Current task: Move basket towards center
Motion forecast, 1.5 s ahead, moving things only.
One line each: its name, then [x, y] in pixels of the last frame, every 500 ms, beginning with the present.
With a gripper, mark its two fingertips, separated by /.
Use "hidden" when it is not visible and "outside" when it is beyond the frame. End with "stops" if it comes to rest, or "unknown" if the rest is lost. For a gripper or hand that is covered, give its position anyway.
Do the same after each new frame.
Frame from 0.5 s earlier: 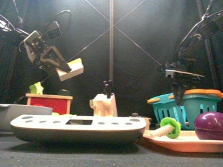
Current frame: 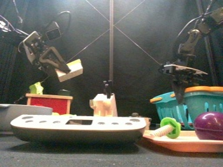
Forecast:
teal basket with orange handles: [191, 108] [192, 106] [185, 105] [186, 105]
robot's right gripper: [178, 97]/[185, 99] [175, 92]/[184, 95] [164, 91]/[173, 94] [165, 91]/[178, 96]

